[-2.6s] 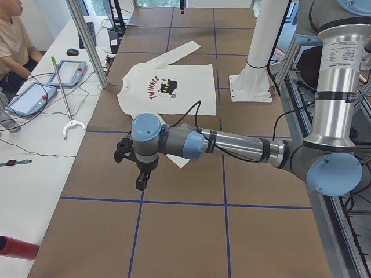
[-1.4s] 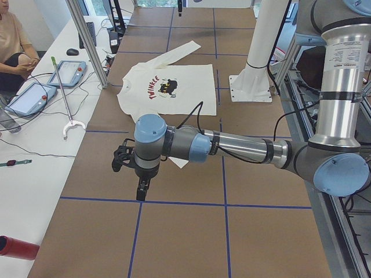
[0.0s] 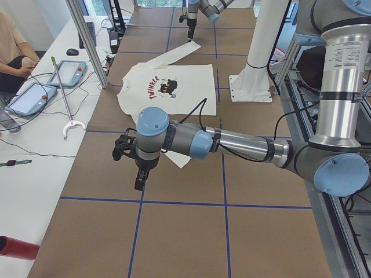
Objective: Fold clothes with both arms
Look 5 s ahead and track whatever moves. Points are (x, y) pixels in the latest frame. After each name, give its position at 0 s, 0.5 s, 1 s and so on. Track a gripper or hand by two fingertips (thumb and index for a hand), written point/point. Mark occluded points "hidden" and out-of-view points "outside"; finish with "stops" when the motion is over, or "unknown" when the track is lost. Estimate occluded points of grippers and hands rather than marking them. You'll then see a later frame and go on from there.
human hand on the left: (30, 69)/(34, 71) (31, 72)/(34, 75) (32, 72)/(35, 75) (33, 70)/(36, 73) (34, 69)/(37, 72) (33, 70)/(36, 73) (33, 70)/(36, 73) (32, 70)/(35, 73) (31, 71)/(34, 73) (32, 70)/(35, 72) (40, 53)/(45, 55)
robot's left gripper: (140, 188)/(147, 167) (140, 186)/(148, 166) (141, 186)/(148, 166) (142, 187)/(149, 167) (143, 184)/(150, 164) (144, 180)/(151, 160) (144, 179)/(151, 159) (145, 174)/(153, 155) (158, 156)/(164, 139) (170, 163)/(174, 147) (181, 164)/(182, 149)
robot's right gripper: (190, 43)/(192, 39) (192, 43)/(193, 40) (193, 43)/(193, 43) (191, 44)/(191, 44) (175, 53)/(175, 53) (163, 76)/(163, 75) (169, 96)/(169, 96) (172, 104)/(173, 103) (164, 103)/(168, 100) (155, 84)/(162, 81) (155, 64)/(160, 62)

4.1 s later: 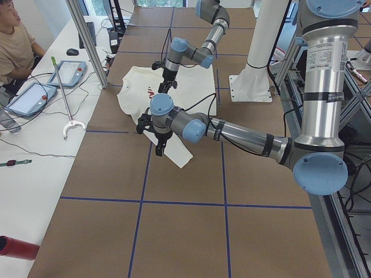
cream long-sleeve printed shirt: (164, 97) (164, 97) (164, 97) (164, 97) (164, 97) (164, 97) (164, 97) (164, 97) (165, 97) (166, 93) (167, 90)
human hand on the left: (31, 71)/(34, 73) (33, 70)/(36, 72) (44, 45)/(49, 46) (57, 42)/(63, 43) (70, 49)/(78, 52) stops
robot's left gripper: (162, 154)/(167, 138) (173, 165)/(176, 149) (183, 164)/(184, 149) (181, 167)/(183, 153) (180, 170)/(181, 157) (182, 169)/(183, 158) (183, 169)/(184, 160) (183, 157)/(183, 157) (173, 118)/(173, 117) (164, 76)/(164, 76) (170, 62)/(170, 61)
robot's right gripper: (160, 99)/(165, 96) (155, 76)/(161, 74) (154, 62)/(159, 60) (155, 63)/(160, 60) (156, 63)/(161, 61) (156, 64)/(161, 61) (157, 64)/(162, 61) (158, 62)/(163, 60) (162, 47)/(167, 45) (165, 32)/(169, 32) (165, 29)/(169, 29)

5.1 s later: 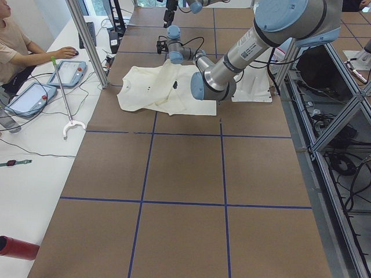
robot's left gripper: (172, 61)/(172, 61) (174, 60)/(174, 57) (166, 77)/(166, 68) (166, 86)/(166, 77) (166, 87)/(166, 77) (166, 87)/(166, 78) (167, 88)/(166, 78) (167, 88)/(167, 77) (188, 106)/(185, 96) (208, 116)/(204, 108) (215, 119)/(211, 111)
robot's right gripper: (165, 29)/(169, 29) (165, 30)/(168, 30) (172, 44)/(177, 42) (197, 65)/(201, 62) (203, 68)/(207, 63) (207, 68)/(210, 64) (209, 68)/(211, 65) (212, 66)/(212, 66) stops

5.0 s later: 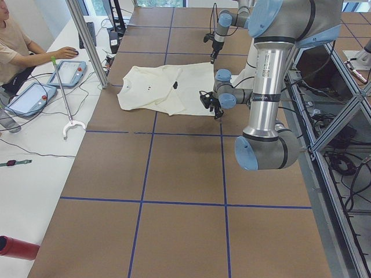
cream long-sleeve printed shirt: (167, 89) (168, 89) (171, 88) (179, 86) (172, 88) (166, 89) (162, 90) stops
robot's left gripper: (215, 119)/(211, 111) (214, 116)/(213, 115) (218, 107)/(217, 107) (227, 93)/(227, 93) (194, 84)/(194, 84) (164, 96)/(164, 95) (153, 111)/(153, 110) (151, 113)/(151, 112) (149, 110)/(149, 105) (154, 108)/(154, 101) (154, 106)/(154, 98)
robot's right gripper: (212, 64)/(212, 64) (212, 64)/(212, 64) (213, 62)/(213, 62) (218, 51)/(218, 51) (197, 50)/(197, 50) (171, 55)/(171, 55) (157, 63)/(157, 63) (153, 67)/(153, 67) (153, 67)/(153, 66) (160, 62)/(163, 60) (170, 59)/(174, 57)

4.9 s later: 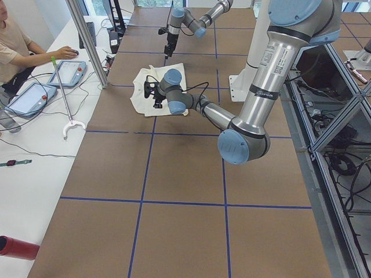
cream long-sleeve printed shirt: (160, 90) (160, 90) (160, 90) (160, 90) (164, 89) (179, 83) (194, 76) (198, 75) stops
human hand on the left: (70, 50)/(78, 52) (70, 50)/(78, 52) (70, 50)/(78, 52) (70, 50)/(78, 52) (69, 50)/(77, 52) (69, 49)/(76, 51) (68, 48)/(74, 50) (54, 43)/(59, 44) (34, 37)/(40, 36) (14, 30)/(20, 28) (11, 29)/(17, 27)
robot's left gripper: (154, 107)/(154, 99) (155, 105)/(154, 98) (154, 106)/(154, 98) (154, 106)/(154, 98) (154, 106)/(154, 98) (152, 103)/(152, 96) (149, 101)/(148, 93) (161, 95)/(160, 87) (187, 96)/(184, 87) (193, 102)/(190, 95) (192, 105)/(190, 99)
robot's right gripper: (167, 60)/(171, 58) (177, 61)/(181, 59) (181, 66)/(185, 64) (180, 67)/(183, 65) (181, 66)/(182, 66) (192, 58)/(193, 58) (219, 54)/(220, 53) (228, 57)/(230, 56) (206, 51)/(210, 49) (196, 49)/(201, 47) (194, 51)/(199, 48)

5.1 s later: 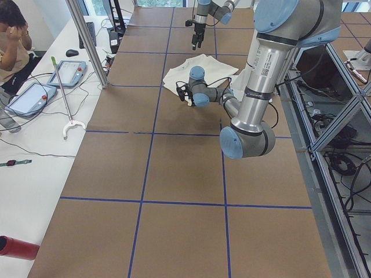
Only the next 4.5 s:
cream long-sleeve printed shirt: (198, 77) (198, 77) (198, 77) (189, 81) (180, 85) (172, 88) stops
human hand on the left: (11, 29)/(17, 27) (11, 29)/(17, 27) (11, 30)/(17, 27) (11, 30)/(17, 28) (11, 30)/(18, 28) (12, 31)/(18, 28) (12, 31)/(18, 28) (14, 32)/(21, 31) (21, 36)/(27, 37) (24, 42)/(31, 42)
human hand on the right: (23, 27)/(26, 23) (23, 28)/(26, 24) (23, 28)/(26, 24) (23, 28)/(26, 24) (23, 28)/(26, 24) (23, 28)/(26, 24) (24, 28)/(26, 24) (24, 29)/(29, 26) (26, 31)/(34, 31) (29, 39)/(38, 40)
robot's left gripper: (193, 105)/(190, 99) (193, 107)/(190, 101) (192, 104)/(191, 103) (180, 104)/(180, 103) (149, 99)/(149, 99) (133, 94)/(134, 93) (138, 96)/(138, 90) stops
robot's right gripper: (194, 51)/(199, 49) (194, 52)/(199, 49) (194, 52)/(199, 49) (191, 54)/(196, 52) (190, 55)/(194, 54) (190, 58)/(195, 57) (191, 68)/(196, 66) (196, 77)/(202, 74) (197, 82)/(203, 79) (199, 83)/(203, 80)

